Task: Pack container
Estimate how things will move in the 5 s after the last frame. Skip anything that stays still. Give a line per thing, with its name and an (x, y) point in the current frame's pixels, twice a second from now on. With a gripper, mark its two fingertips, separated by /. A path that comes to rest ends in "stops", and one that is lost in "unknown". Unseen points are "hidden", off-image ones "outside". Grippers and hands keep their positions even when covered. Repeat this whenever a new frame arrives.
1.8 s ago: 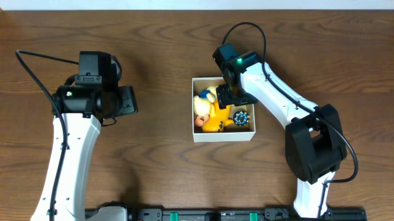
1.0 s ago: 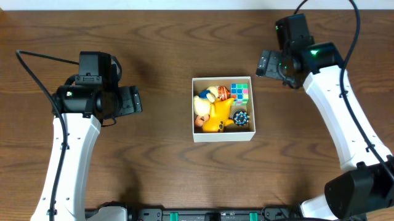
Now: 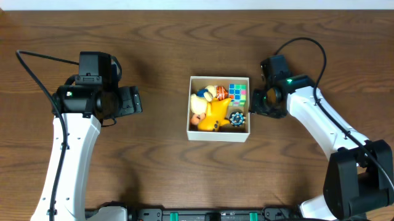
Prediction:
robot's left gripper: (109, 108)/(137, 102) (109, 109)/(137, 103) (109, 109)/(137, 103) (108, 109)/(137, 103) (105, 78)/(138, 74) (110, 75)/(144, 79) (97, 111)/(134, 112) (85, 136)/(123, 132) stops
robot's right gripper: (250, 107)/(264, 110) (245, 103)/(259, 106) (243, 98)/(259, 101) (245, 91)/(272, 92) (272, 57)/(305, 61) (298, 61)/(334, 71) (294, 107)/(329, 118) (290, 117)/(324, 128) (290, 117)/(324, 129) (292, 121)/(326, 132) (315, 119)/(348, 135)

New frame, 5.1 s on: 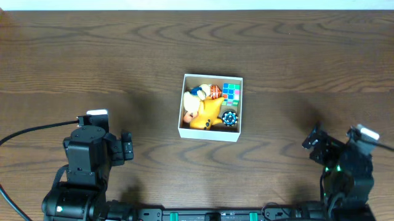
robot's left gripper: (85, 136)/(123, 132) (85, 136)/(123, 132) (85, 136)/(123, 132) (85, 136)/(123, 132) (85, 136)/(123, 132) (78, 145)/(117, 139) (85, 132)/(119, 123) (87, 132)/(119, 122) (90, 131)/(122, 122) stops
robot's right gripper: (318, 121)/(351, 137) (319, 113)/(350, 125) (301, 119)/(333, 126) (293, 121)/(326, 124) stops

